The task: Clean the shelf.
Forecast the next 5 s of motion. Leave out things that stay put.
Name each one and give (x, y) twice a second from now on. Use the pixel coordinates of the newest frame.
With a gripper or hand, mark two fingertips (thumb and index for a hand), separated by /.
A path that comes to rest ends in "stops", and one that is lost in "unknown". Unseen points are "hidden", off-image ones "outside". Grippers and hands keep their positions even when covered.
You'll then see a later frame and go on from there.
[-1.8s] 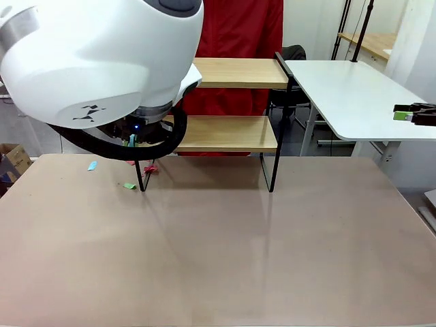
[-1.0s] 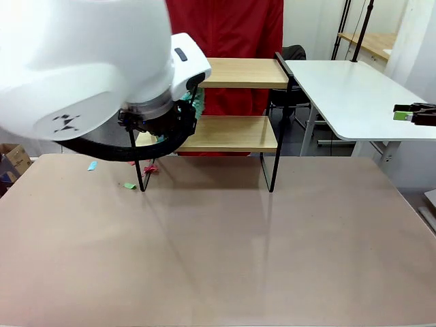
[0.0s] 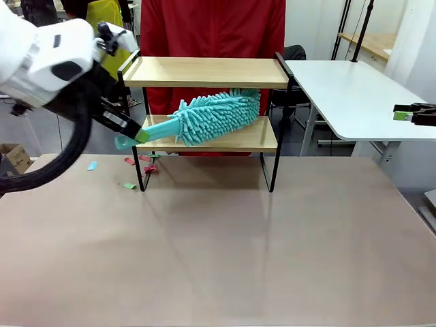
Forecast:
turquoise microfiber duster: (200, 121) (203, 138) (190, 155) (124, 170) (97, 177) (71, 185) (65, 187) (65, 186) (104, 181) (151, 174) (199, 168)
robot's left gripper: (147, 138)/(144, 135) (132, 139)/(130, 137) (107, 157)/(108, 153) (2, 140)/(5, 136) outside outside outside outside outside (37, 147)/(41, 142) (90, 164)/(92, 159)
robot's right gripper: (395, 110)/(396, 115) (395, 110)/(396, 115) (395, 110)/(396, 115) (395, 110)/(396, 115) (395, 110)/(396, 115) (395, 110)/(396, 115) (395, 110)/(396, 115) (395, 110)/(396, 115) (384, 82)/(391, 86) (366, 54)/(390, 54) (343, 53)/(372, 53)

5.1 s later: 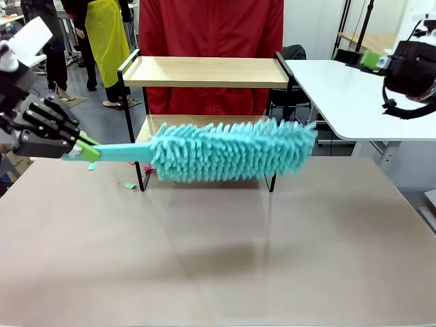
turquoise microfiber duster: (208, 151) (219, 152) (215, 148) (215, 148) (215, 148) (215, 148) (215, 148) (215, 148) (214, 150) stops
robot's left gripper: (96, 158)/(98, 154) (110, 158)/(111, 154) (107, 156)/(108, 152) stops
robot's right gripper: (337, 57)/(364, 57) (319, 65)/(338, 74) (321, 67)/(341, 76) (327, 89)/(352, 102) (316, 113)/(334, 129) (302, 127)/(319, 143) (280, 128)/(294, 143) (267, 131)/(282, 146) (266, 134)/(281, 149) (266, 147)/(269, 151) (263, 148)/(268, 154)

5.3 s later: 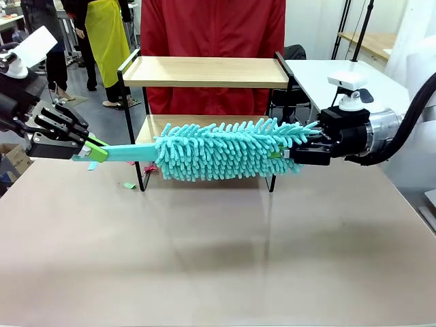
turquoise microfiber duster: (212, 151) (212, 151) (212, 151) (212, 151) (213, 148) (225, 110) (268, 50) (332, 25) (403, 29) (395, 65) (388, 99)
robot's left gripper: (106, 156)/(107, 152) (101, 160)/(106, 146) (97, 159)/(106, 138) (40, 124)/(59, 100) outside/(1, 88) outside/(5, 94) stops
robot's right gripper: (264, 149)/(266, 152) (264, 149)/(267, 153) (264, 150)/(267, 153) (264, 150)/(267, 153) (264, 150)/(267, 153) (272, 124)/(275, 128) (316, 63)/(317, 66) (383, 44)/(381, 45) outside (427, 82)/(422, 82) (415, 109)/(410, 109)

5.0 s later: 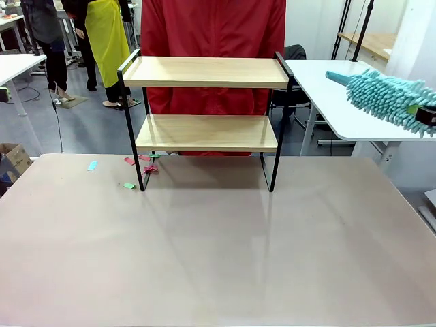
turquoise microfiber duster: (388, 99) (388, 99) (388, 99) (388, 100) (387, 100) (387, 99) (387, 97) (388, 95) (390, 94) (365, 109) hidden
human hand: outside outside outside outside outside (355, 75)/(342, 85) (354, 74)/(342, 84) (354, 73)/(343, 83) (356, 72)/(345, 83) (331, 96)/(323, 105) outside
robot's right gripper: (415, 109)/(410, 109) (415, 109)/(410, 109) (415, 109)/(410, 109) (415, 109)/(410, 109) (415, 109)/(410, 110) (418, 109)/(406, 110) outside/(420, 88) outside outside outside outside

